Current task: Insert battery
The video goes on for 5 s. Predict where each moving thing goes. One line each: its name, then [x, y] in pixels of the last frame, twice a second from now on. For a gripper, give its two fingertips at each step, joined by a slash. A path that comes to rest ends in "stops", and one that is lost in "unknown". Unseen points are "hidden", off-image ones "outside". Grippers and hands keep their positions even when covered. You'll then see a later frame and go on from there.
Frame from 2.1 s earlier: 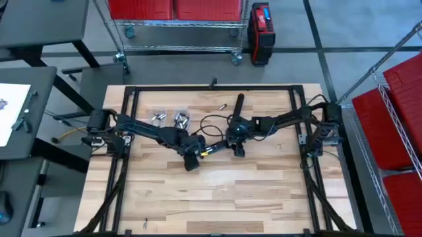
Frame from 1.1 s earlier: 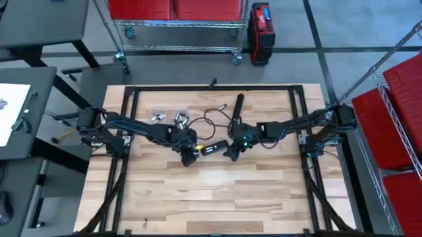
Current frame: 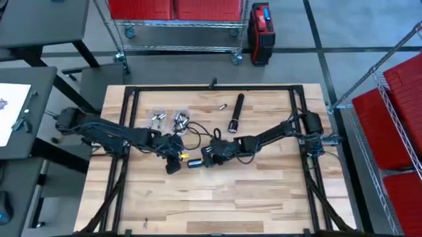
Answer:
left gripper: [191, 156]/[187, 160] [194, 158]/[191, 163] [196, 161]/[193, 164] [196, 162]/[193, 165] [195, 164]/[192, 163] [195, 166]/[193, 162] [200, 167]/[198, 163] [201, 166]/[199, 162] [200, 164]/[198, 161] [202, 160]/[200, 157] [202, 161]/[200, 156]

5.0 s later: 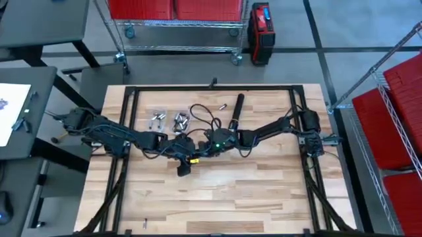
black remote control: [200, 154] [200, 154] [200, 152] [213, 148] stops
left gripper: [202, 161]/[200, 156] [202, 160]/[200, 156] [202, 159]/[200, 154] [205, 153]/[202, 149] [209, 147]/[207, 145] [222, 148]/[219, 144] [225, 149]/[222, 144] [225, 148]/[221, 143] [225, 147]/[221, 142] [226, 145]/[222, 140] [225, 143]/[220, 139]
right gripper: [199, 158]/[198, 150] [199, 158]/[198, 150] [199, 156]/[198, 148] [208, 149]/[204, 142] [224, 137]/[221, 130] [232, 134]/[228, 128] stops

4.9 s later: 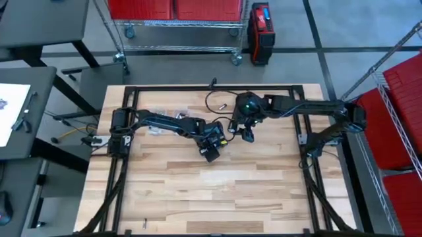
black remote control: [214, 146] [214, 147] [214, 147] [214, 147] [215, 146] [216, 146] [217, 147] [219, 145] [221, 146] [222, 146] [224, 147]
left gripper: [227, 143]/[222, 138] [216, 145]/[213, 141] [210, 149]/[208, 145] [211, 151]/[209, 147] [214, 147]/[212, 144] [220, 147]/[218, 143] [220, 145]/[216, 142] [219, 142]/[216, 139] [220, 140]/[216, 138] [221, 138]/[217, 137] [222, 137]/[218, 136]
right gripper: [234, 134]/[229, 129] [234, 137]/[229, 130] [232, 139]/[228, 132] [226, 145]/[223, 140] [226, 146]/[223, 140] [226, 146]/[223, 140] [229, 147]/[226, 141] [231, 142]/[228, 136] [232, 143]/[229, 137] stops

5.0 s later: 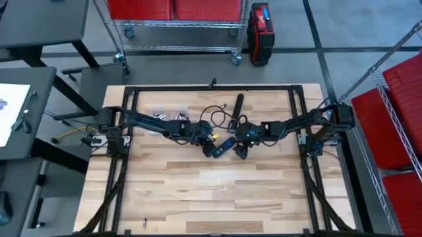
left gripper: [222, 137]/[218, 136] [229, 140]/[225, 138] [223, 109]/[220, 107] [233, 90]/[230, 88] [236, 98]/[229, 96] [240, 103]/[229, 102] [235, 95]/[228, 95] [231, 95]/[225, 96] [234, 105]/[227, 105] [235, 110]/[228, 108] [228, 95]/[222, 93]
right gripper: [234, 145]/[230, 138] [234, 145]/[231, 138] [245, 138]/[243, 131] [255, 120]/[251, 115] [257, 122]/[254, 117] [259, 124]/[256, 119] [259, 126]/[256, 121] stops

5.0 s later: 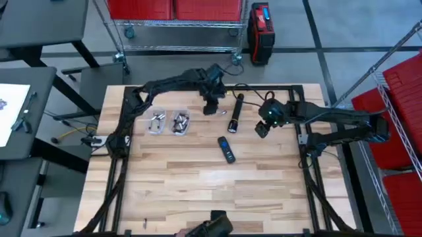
silver and black battery: [224, 113] [224, 113] [224, 113] [224, 112] hidden hidden hidden hidden hidden hidden [181, 120]
left gripper: [228, 95]/[222, 93] [229, 102]/[222, 100] [230, 109]/[222, 107] [230, 109]/[223, 108] [231, 103]/[227, 103] [225, 99]/[221, 99] [211, 95]/[207, 96] [194, 102]/[190, 103] [190, 109]/[184, 107] [185, 146]/[181, 143] [177, 185]/[174, 180]

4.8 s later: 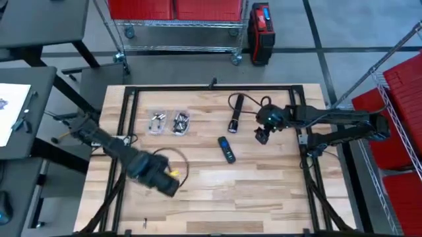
left gripper: [181, 174]/[179, 169] [171, 203]/[166, 196] [164, 221]/[157, 212] [164, 224]/[155, 215] [164, 226]/[158, 220] [167, 224]/[162, 220] [172, 217]/[167, 213] [177, 210]/[173, 207] [178, 187]/[174, 184] [176, 152]/[173, 151] [174, 118]/[171, 117]

